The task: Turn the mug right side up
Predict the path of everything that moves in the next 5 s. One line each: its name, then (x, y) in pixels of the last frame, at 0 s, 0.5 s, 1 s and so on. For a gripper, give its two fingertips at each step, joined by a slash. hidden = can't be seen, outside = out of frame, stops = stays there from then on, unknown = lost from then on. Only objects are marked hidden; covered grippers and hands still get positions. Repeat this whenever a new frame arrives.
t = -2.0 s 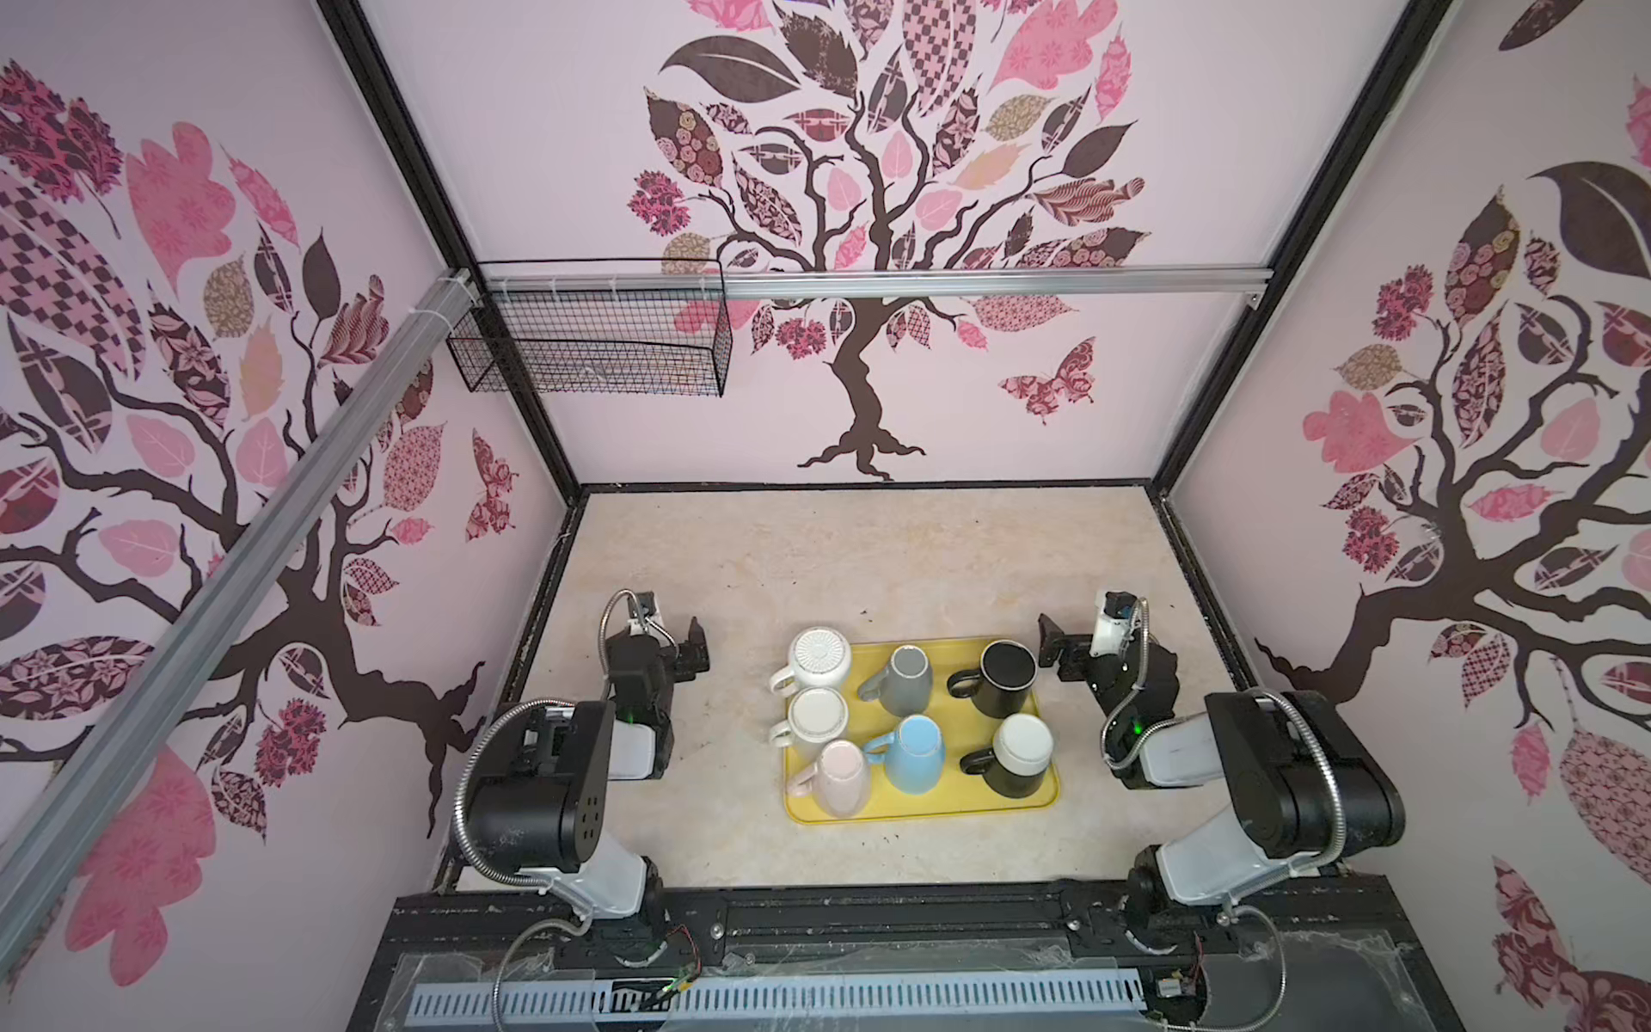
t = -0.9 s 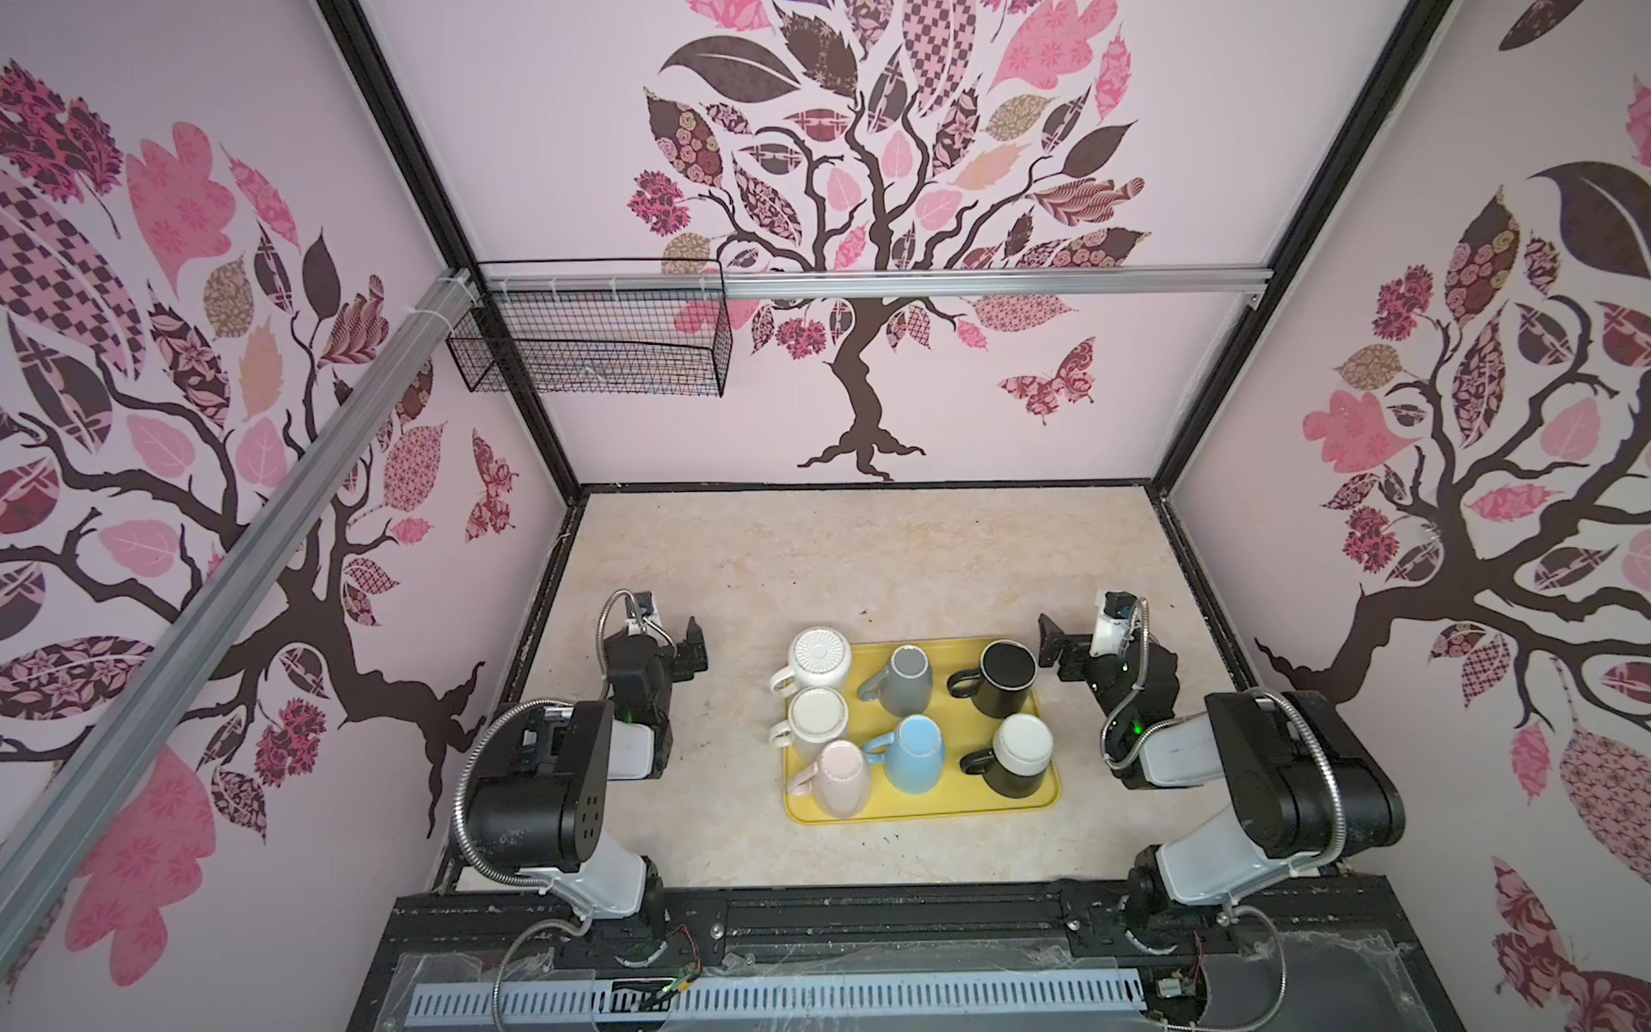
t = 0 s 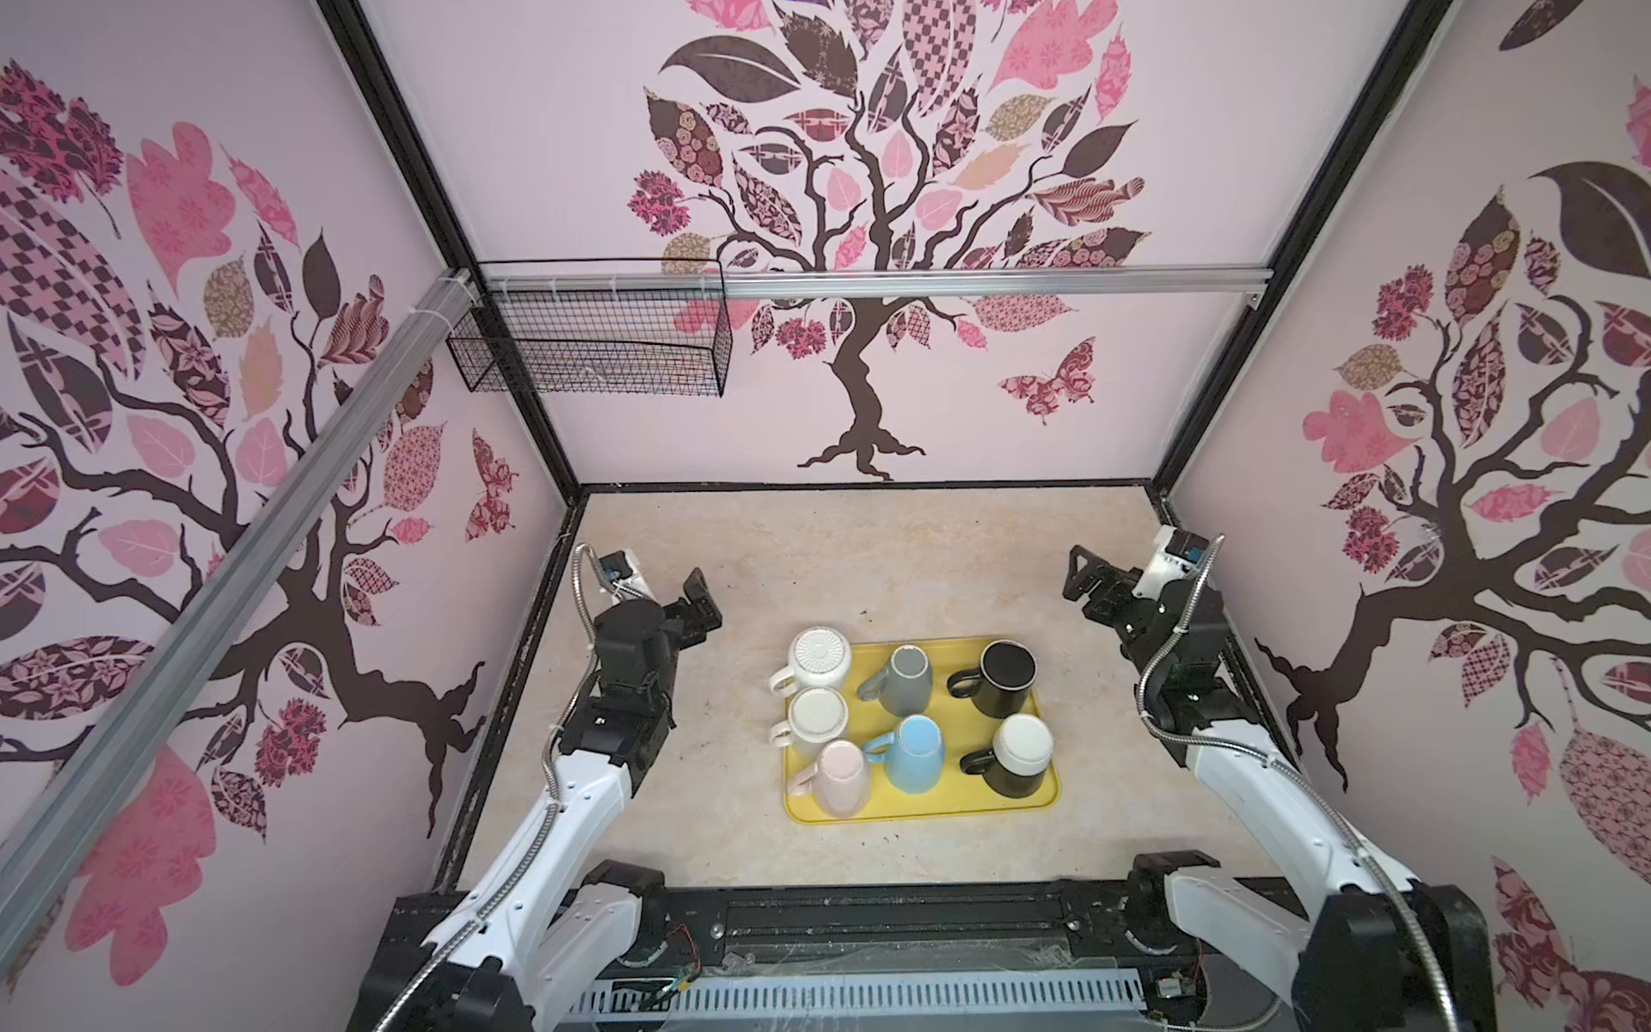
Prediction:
left gripper: (650, 583)/(699, 570) (725, 617)/(756, 617) (709, 702)/(743, 702) (739, 723)/(768, 728) (769, 743)/(793, 753) (790, 758)/(810, 772) (798, 763)/(816, 780) (806, 767)/(821, 786) (812, 768)/(825, 782) stops
right gripper: (1073, 547)/(1122, 573) (1011, 555)/(1060, 565) (973, 604)/(1016, 606) (968, 610)/(1011, 610) (963, 616)/(1006, 614) stops

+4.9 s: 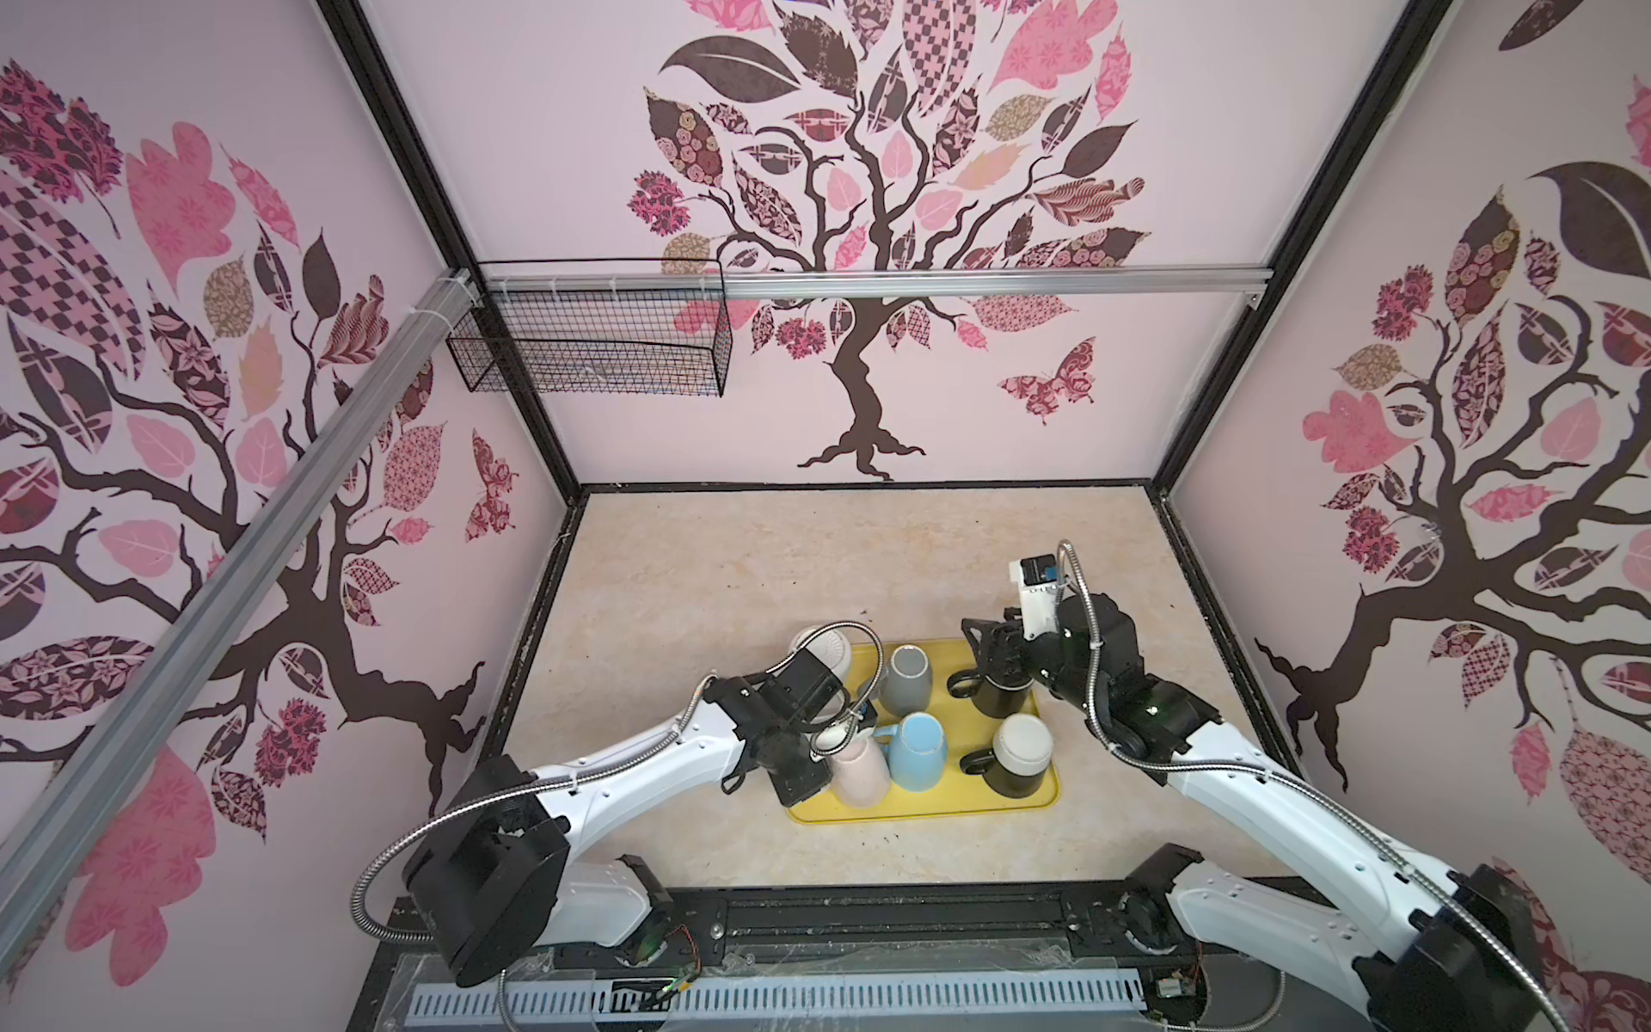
pale pink mug: (854, 769) (842, 770) (830, 771) (830, 771) (833, 767) (835, 746) (834, 674) (841, 580) (849, 544) (851, 547) (859, 560)
left gripper: (820, 771)/(828, 779) (817, 761)/(825, 769) (813, 750)/(821, 758) (815, 748)/(822, 756) (815, 744)/(823, 752) (817, 731)/(825, 739) (822, 683)/(830, 691) (825, 614)/(833, 622) (831, 588)/(836, 596) (833, 591)/(838, 599) (838, 601)/(843, 609)
right gripper: (962, 622)/(1003, 619) (962, 624)/(1003, 620) (962, 626)/(1003, 622) (960, 627)/(1001, 622) (958, 633)/(999, 626) (959, 638)/(1000, 630) (965, 631)/(1001, 628) (985, 630)/(1009, 648) (890, 689)/(916, 673) (867, 655)/(893, 637) (841, 632)/(864, 617)

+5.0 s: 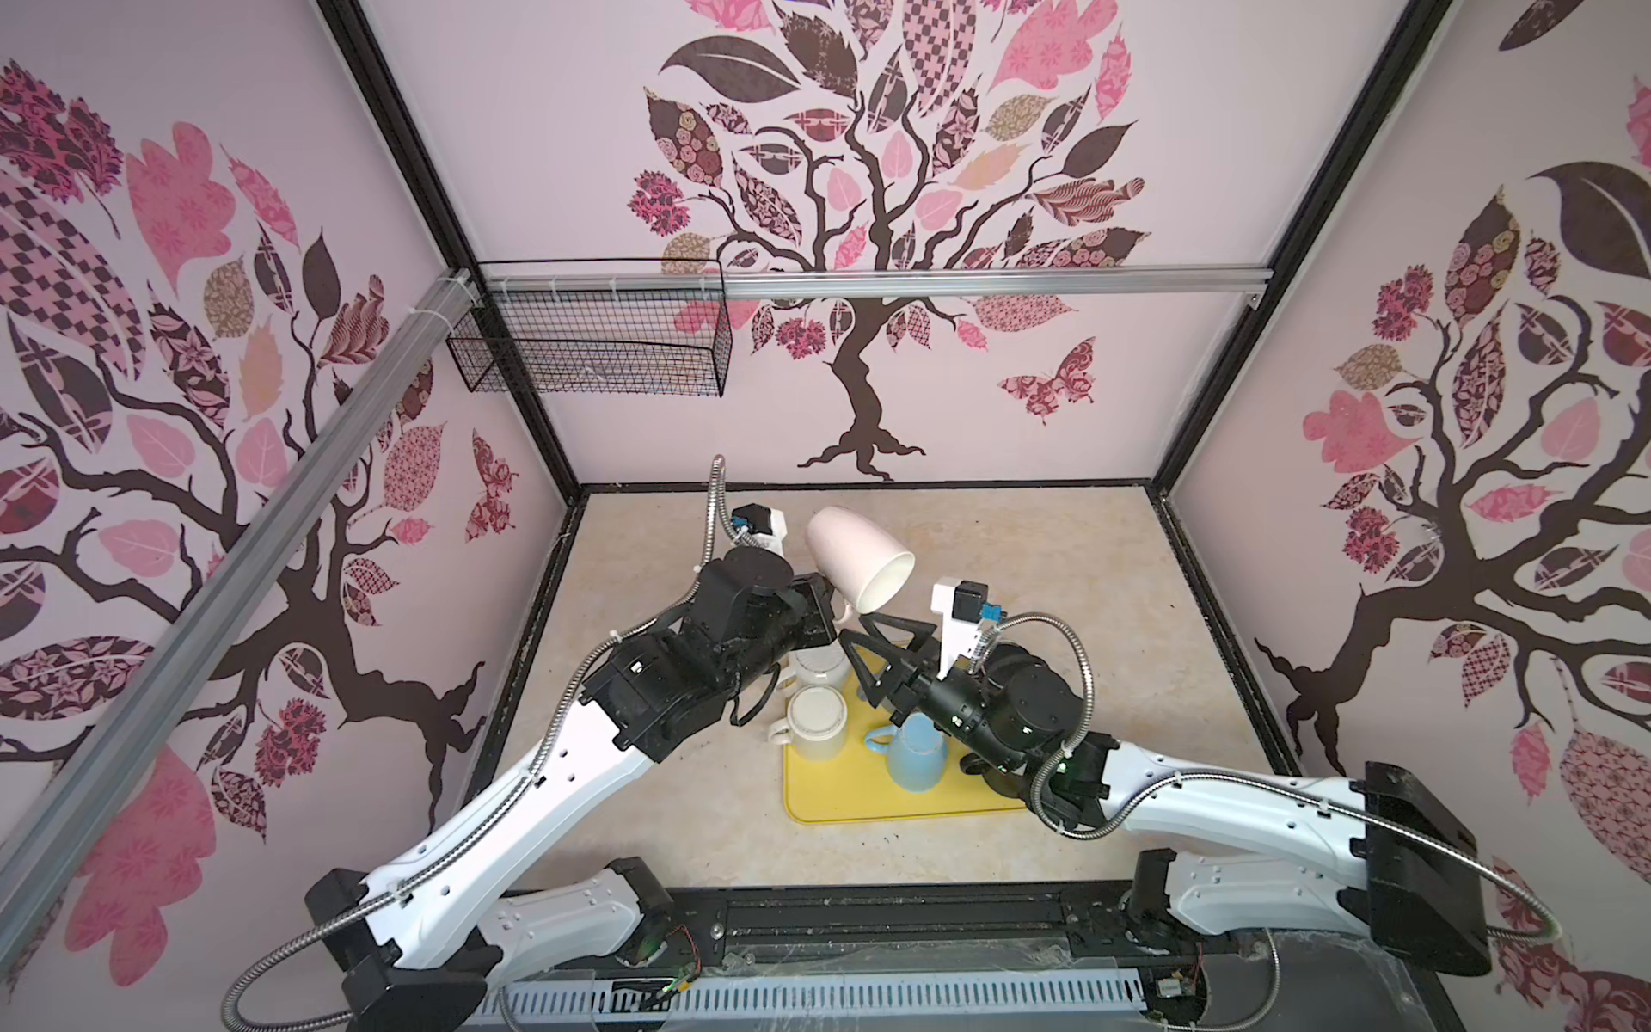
pale pink mug: (859, 560) (868, 562) (875, 560) (877, 550) (887, 544) (904, 531) (945, 513) (1003, 491) (1060, 470) (1060, 506) (1048, 559)
left gripper: (838, 601)/(843, 609) (844, 599)/(849, 607) (849, 596)/(854, 604) (849, 580)/(859, 593) (831, 578)/(859, 578) (796, 582)/(826, 572) (781, 595)/(809, 585) (780, 615)/(803, 610) (779, 635)/(797, 635) (789, 642)/(808, 642) (794, 645)/(812, 645)
right gripper: (841, 632)/(864, 617) (841, 619)/(868, 609) (846, 606)/(869, 601) (854, 599)/(864, 593) (862, 591)/(869, 588) (884, 576)/(891, 573) (929, 554)/(937, 552) (989, 527)/(997, 526) (1050, 501)/(1058, 501) (1050, 534)/(1058, 534) (1043, 582)/(1050, 582)

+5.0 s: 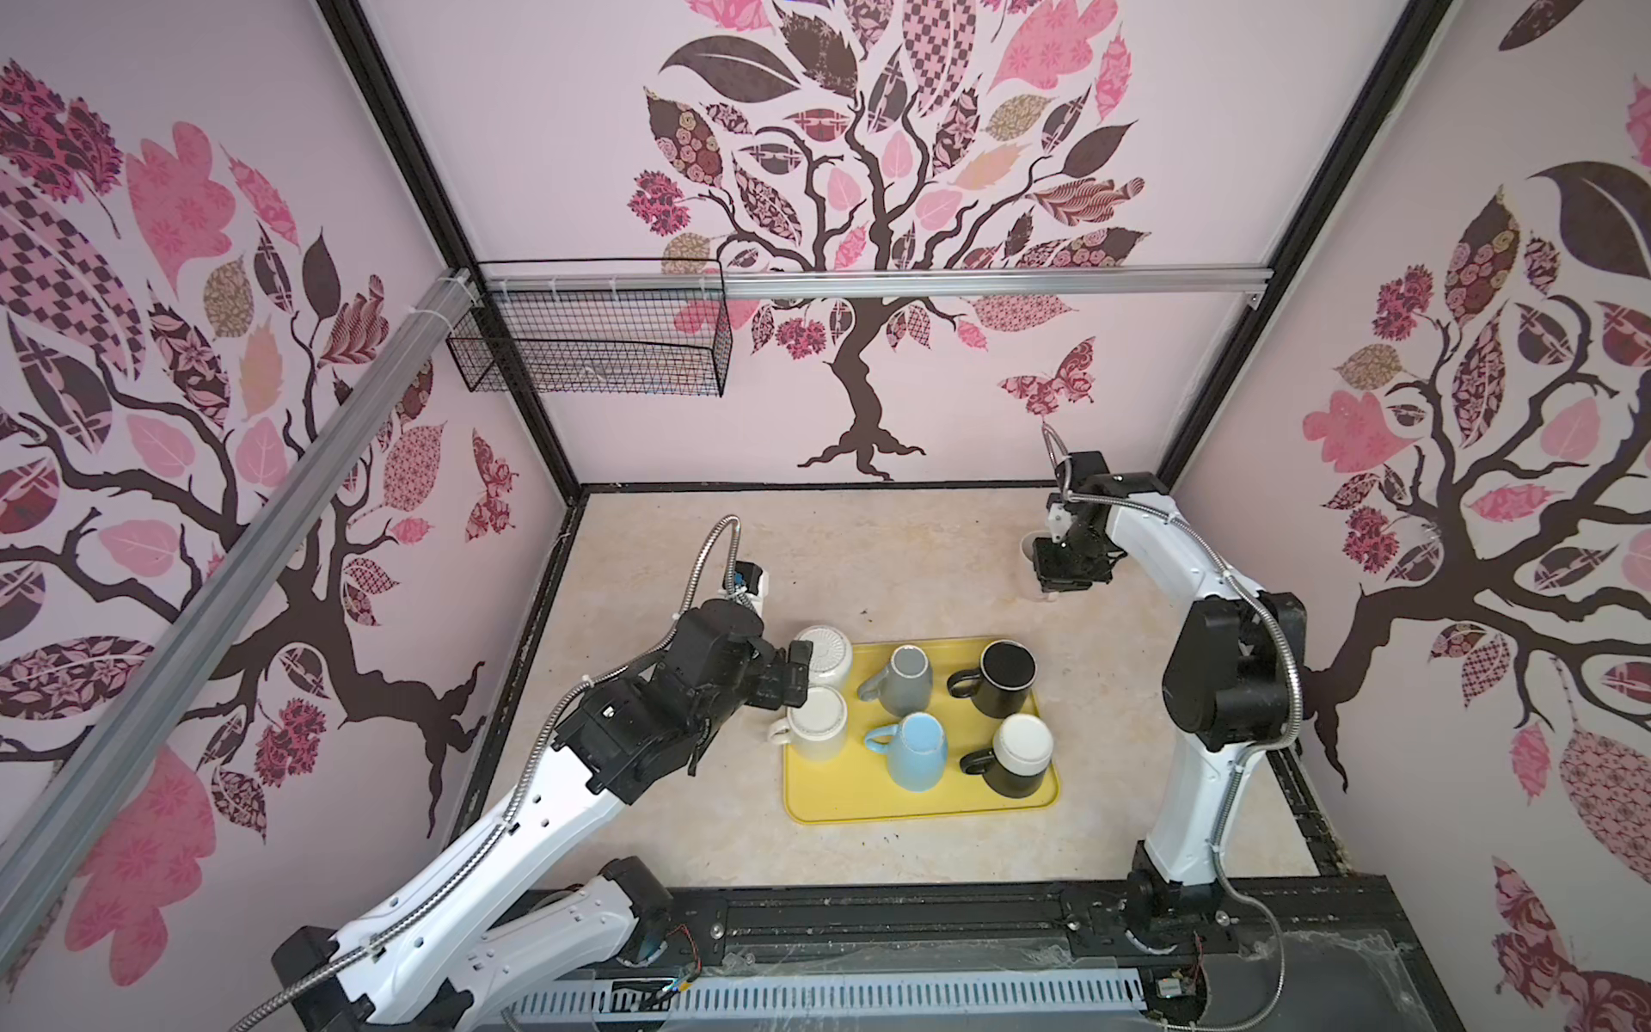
left gripper: (795, 645)/(813, 645) (795, 647)/(815, 647) (795, 648)/(815, 648) (792, 648)/(813, 648) (783, 650)/(804, 650) (782, 670)/(800, 673) (782, 689)/(804, 694) (782, 703)/(800, 712) (780, 716)/(798, 730) stops
right gripper: (1042, 586)/(1050, 586) (1038, 595)/(1045, 595) (1033, 596)/(1049, 596) (1016, 576)/(1050, 576) (1027, 532)/(1059, 528) (980, 551)/(1013, 548) (941, 613)/(977, 606) (932, 626)/(968, 619) stops

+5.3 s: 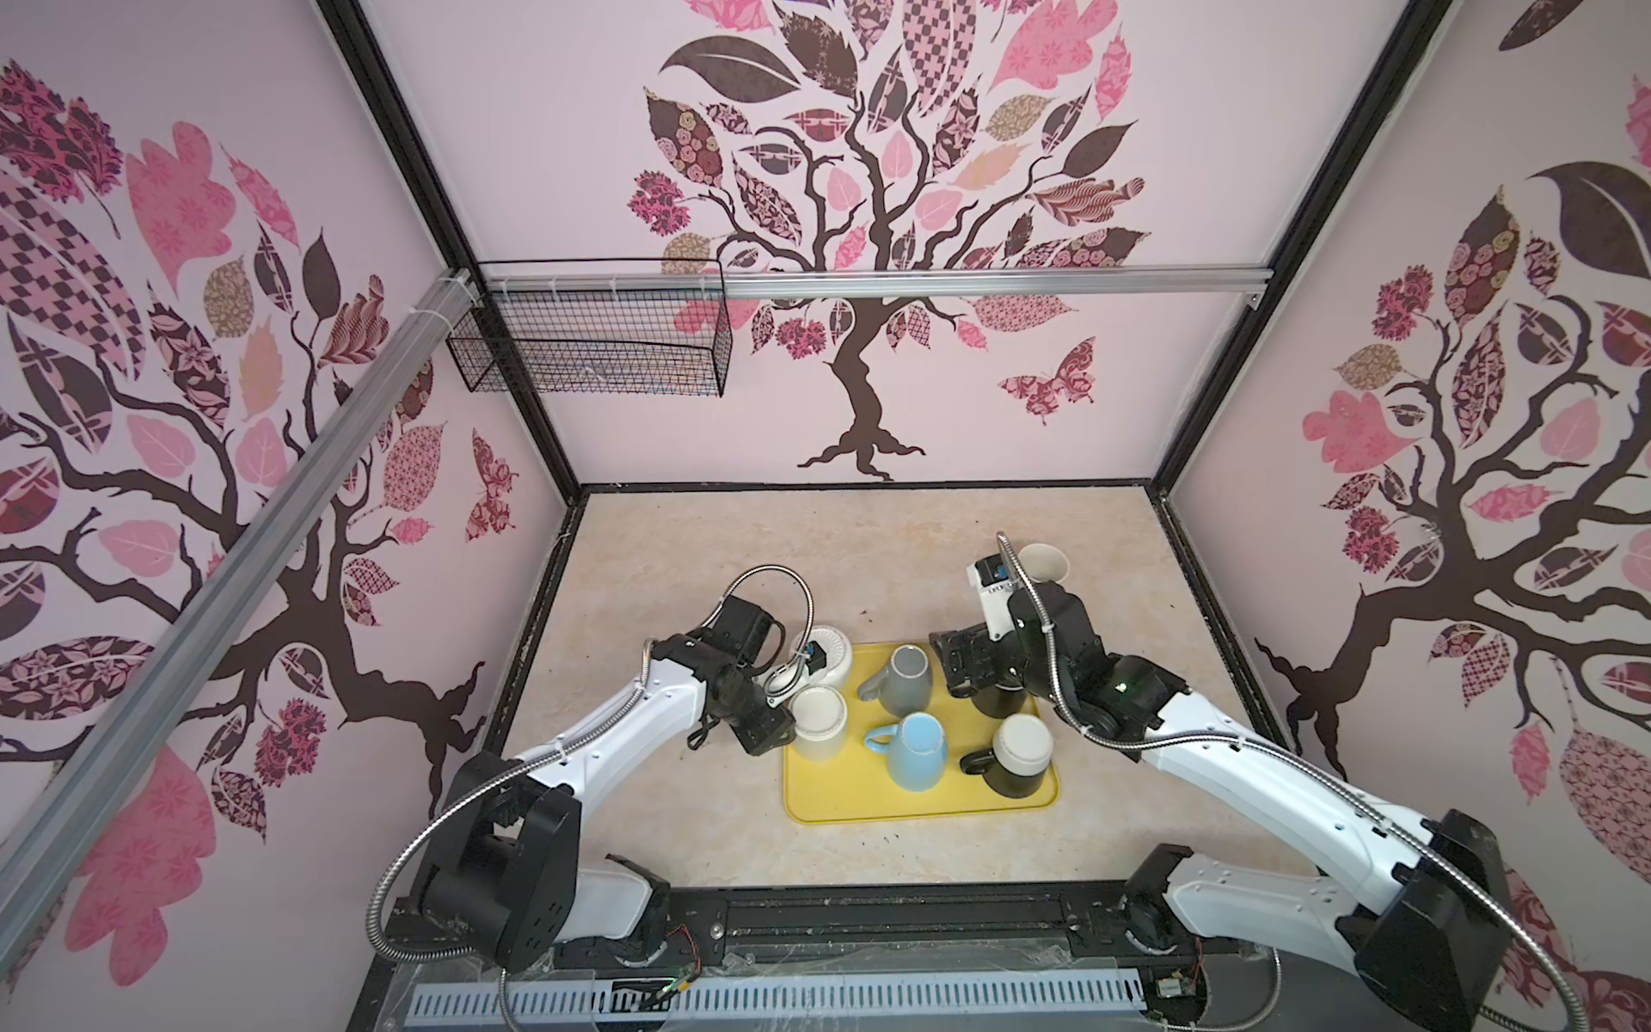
white mug with red interior: (815, 722) (823, 722) (823, 722) (821, 724) (811, 716) (791, 641) (814, 588) (838, 558) (850, 539) stops
left gripper: (782, 720)/(795, 738) (792, 730)/(800, 740) (793, 730)/(800, 738) (794, 731)/(802, 739) (791, 722)/(798, 730) (779, 664)/(787, 672) (805, 626)/(811, 634) (829, 596)/(834, 604) (841, 575)/(847, 583) stops
right gripper: (929, 637)/(965, 630) (931, 637)/(967, 630) (932, 638)/(968, 630) (934, 640)/(970, 633) (935, 642)/(971, 635) (934, 642)/(970, 635) (936, 638)/(970, 628) (918, 629)/(946, 620) (898, 619)/(920, 611) (885, 609)/(905, 601) (869, 601)/(886, 590)

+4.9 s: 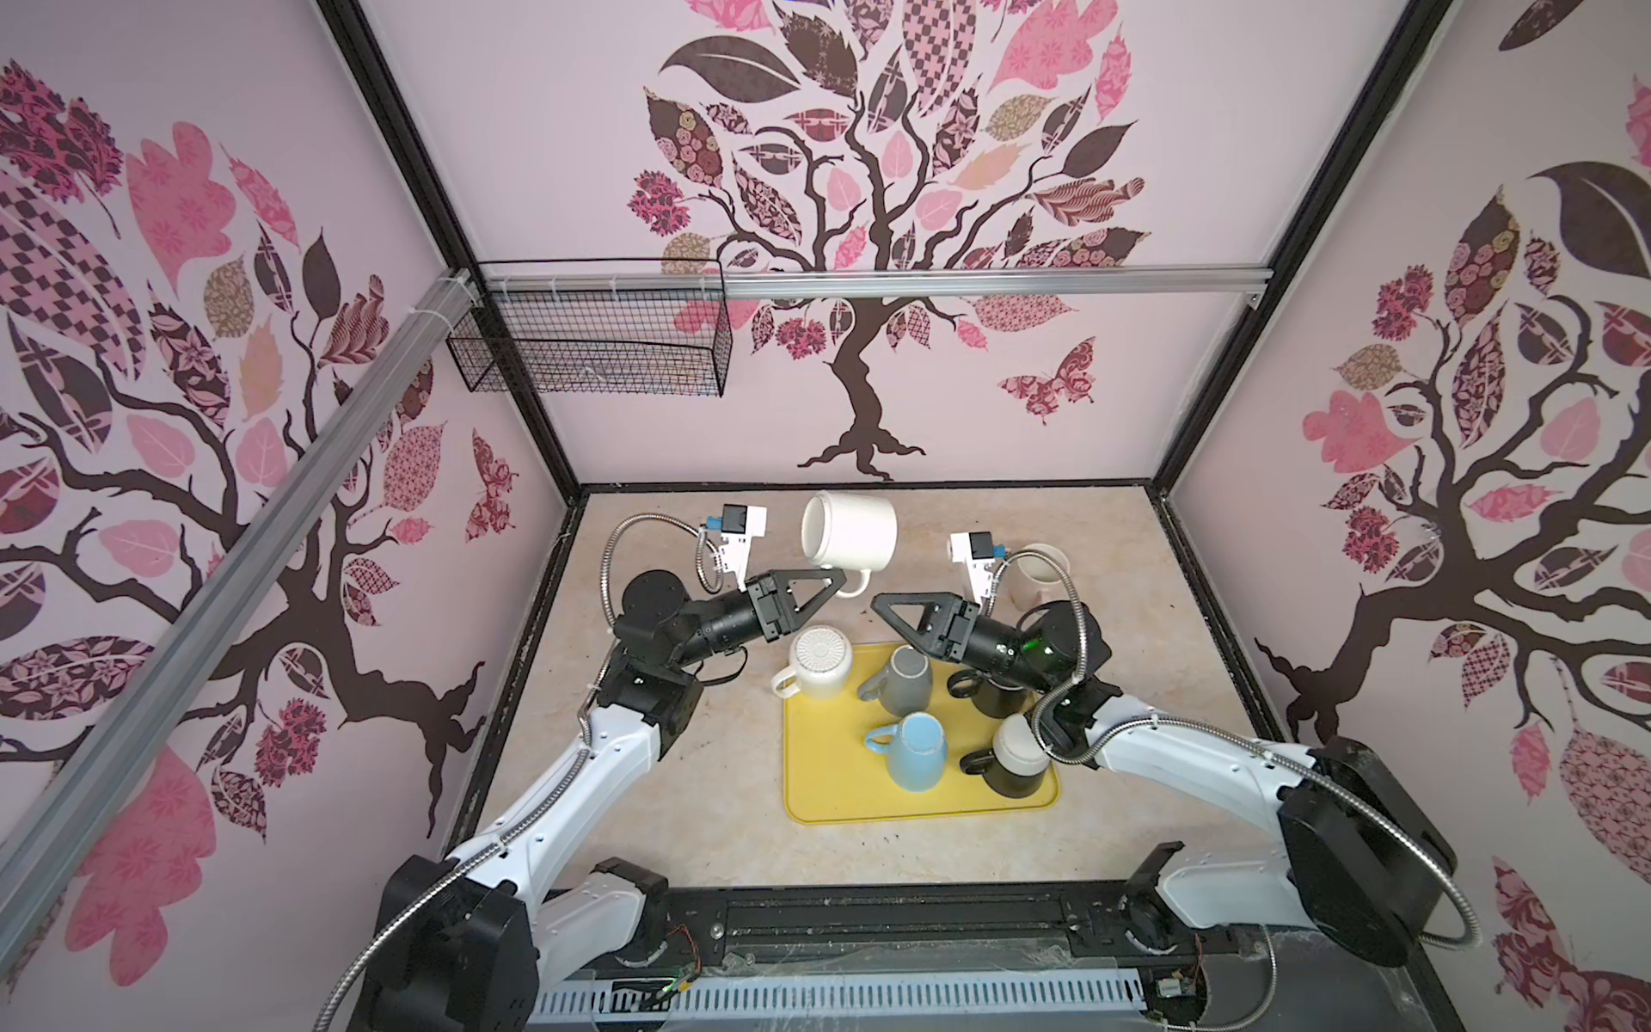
white mug with red interior: (849, 534) (854, 532) (856, 529) (857, 529) (857, 529) (844, 541) (897, 503) (941, 509) (964, 528) (977, 541) (983, 551)
left gripper: (841, 573)/(846, 578) (843, 570)/(849, 575) (846, 568)/(849, 575) (846, 568)/(849, 575) (846, 568)/(849, 575) (841, 575)/(851, 590) (812, 554)/(834, 562) (811, 572)/(831, 580) stops
right gripper: (872, 604)/(890, 593) (862, 592)/(875, 579) (862, 581)/(867, 568) (857, 573)/(862, 568) (857, 573)/(862, 568) (852, 585)/(857, 577) (897, 545)/(902, 537) (942, 546)/(948, 541) (965, 561)/(973, 559) (974, 572)/(982, 572) (978, 582)/(985, 582)

